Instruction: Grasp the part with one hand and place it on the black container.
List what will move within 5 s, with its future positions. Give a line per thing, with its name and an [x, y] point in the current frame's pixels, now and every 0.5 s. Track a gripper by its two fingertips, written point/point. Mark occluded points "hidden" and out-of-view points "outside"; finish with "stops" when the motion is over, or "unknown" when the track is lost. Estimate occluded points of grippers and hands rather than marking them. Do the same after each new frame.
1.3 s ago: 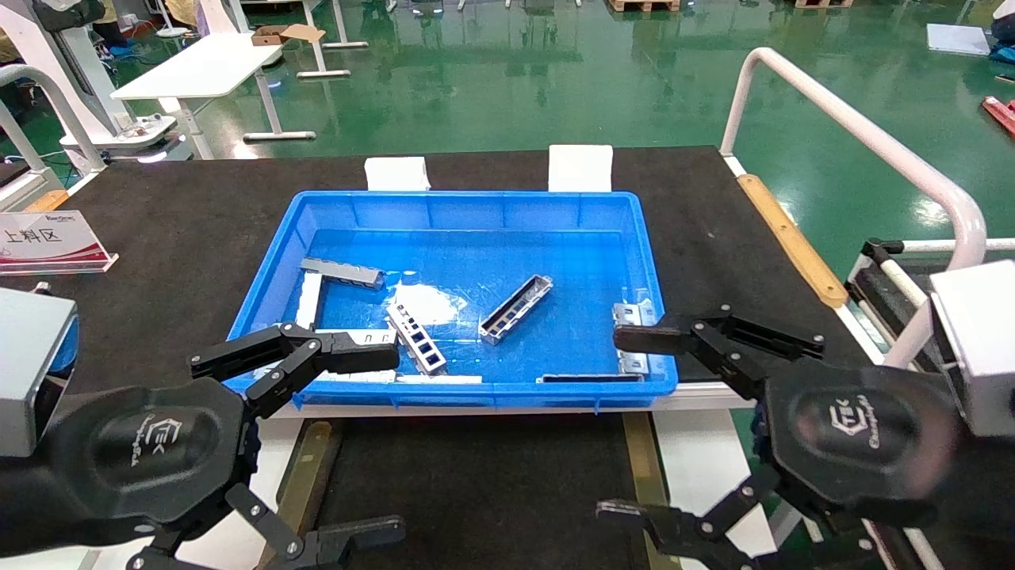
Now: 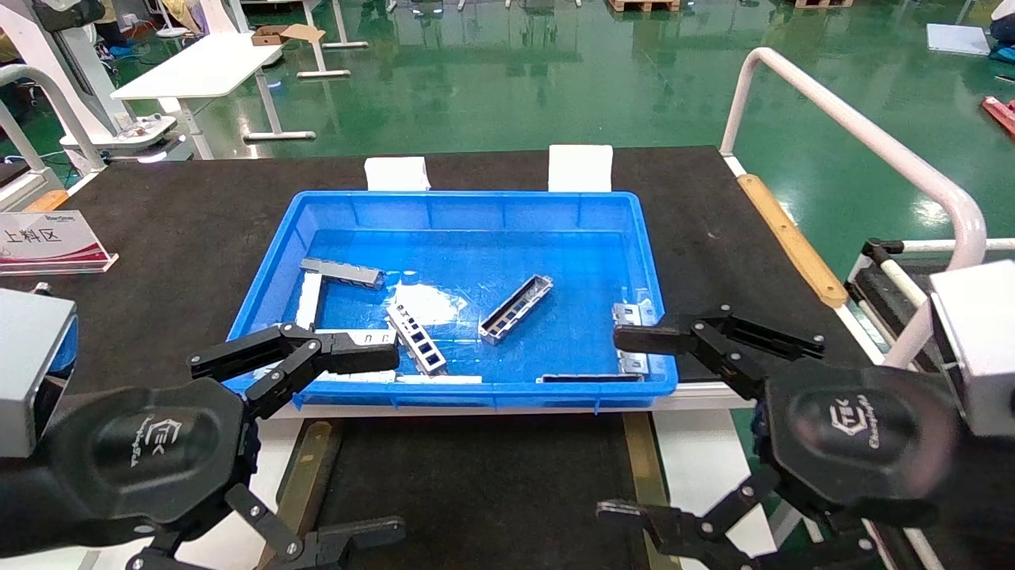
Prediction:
silver metal channel part: [515, 309] [515, 309] [515, 309] [515, 309] [515, 309] [513, 307] [509, 303] [508, 280] [537, 247] [536, 332] [499, 471]
robot's left gripper: [347, 499]/[352, 358] [430, 393]/[407, 300] [497, 310]/[460, 254] [531, 296]/[494, 251] [523, 306]/[486, 267] [521, 316]/[488, 284] [509, 309]/[490, 292] [512, 278]/[502, 270] [535, 233]/[525, 222] [526, 331]/[520, 313] [493, 478]/[486, 459]
robot's right gripper: [621, 487]/[629, 354] [621, 487]/[629, 354] [621, 487]/[629, 354] [621, 487]/[629, 354] [620, 486]/[628, 354] [612, 473]/[620, 361] [600, 444]/[606, 382] [597, 420]/[599, 402] stops

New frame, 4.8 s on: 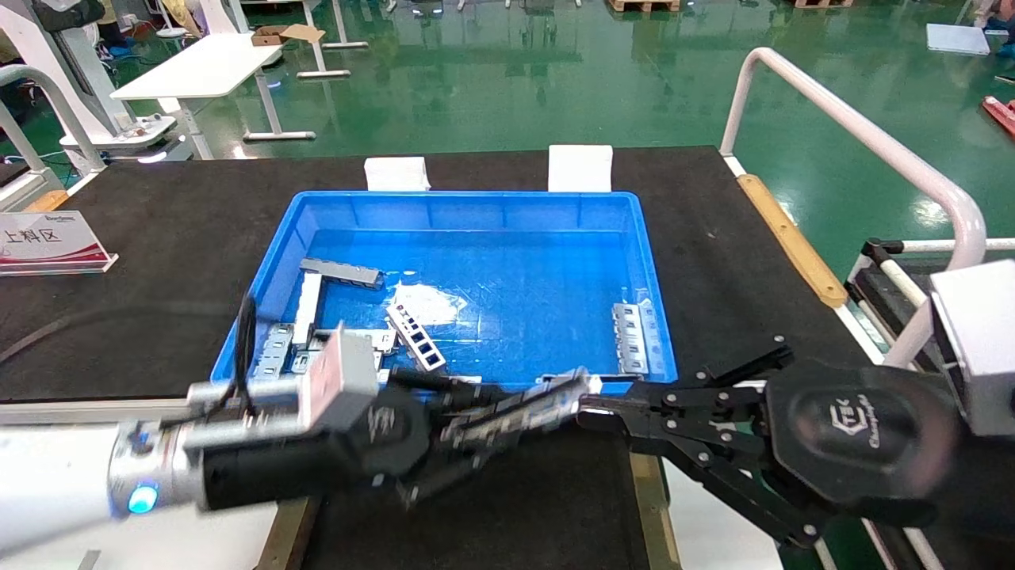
silver metal channel part: [514, 415] [491, 505] [486, 502] [487, 482] [499, 480] [491, 484] [488, 490] stops
robot's left gripper: [504, 422]/[498, 403] [490, 518]/[481, 503] [492, 495]/[480, 489] [493, 482]/[480, 480] [500, 483]/[488, 483] [490, 491]/[478, 491] [488, 495]/[474, 496] [493, 486]/[465, 487] [498, 490]/[453, 481] [476, 517]/[430, 486] [427, 539]/[390, 482]
robot's right gripper: [597, 414]/[598, 407] [597, 414]/[598, 407] [597, 414]/[598, 407] [597, 414]/[598, 407] [597, 414]/[598, 407] [597, 414]/[598, 407] [597, 416]/[598, 405] [598, 435]/[603, 389] [608, 466]/[616, 366] [619, 485]/[627, 355] [621, 487]/[629, 354]

